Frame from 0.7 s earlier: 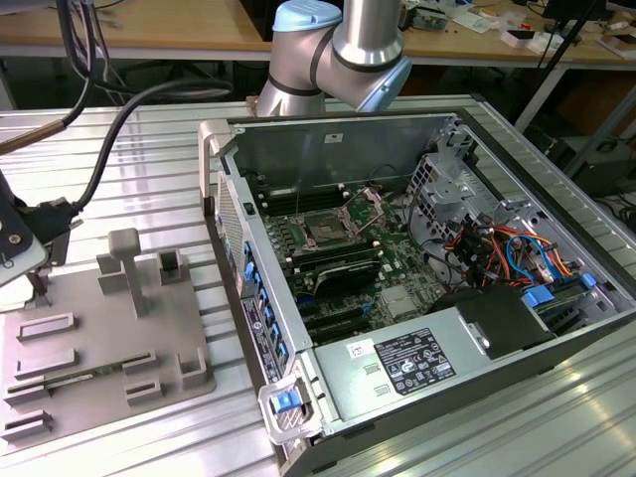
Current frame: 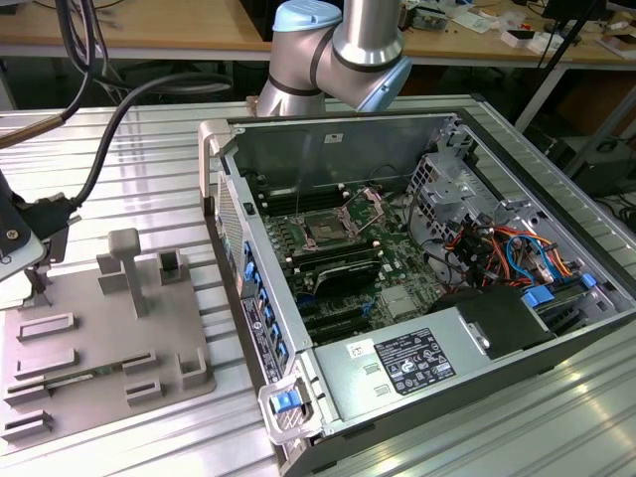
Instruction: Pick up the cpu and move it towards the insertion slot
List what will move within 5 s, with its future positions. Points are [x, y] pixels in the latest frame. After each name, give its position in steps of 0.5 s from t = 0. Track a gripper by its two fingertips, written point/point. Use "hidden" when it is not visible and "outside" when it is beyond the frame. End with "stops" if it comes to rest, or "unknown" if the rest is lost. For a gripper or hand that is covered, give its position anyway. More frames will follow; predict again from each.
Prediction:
square silver CPU: [9, 290] [9, 289] [9, 288] [8, 286] [7, 283] [6, 278] [5, 274] [4, 271] [3, 269] stops
gripper: [39, 288]/outside [38, 287]/outside [38, 287]/outside [37, 285]/outside [35, 283]/outside [34, 280]/outside [31, 275]/outside [30, 275]/outside stops

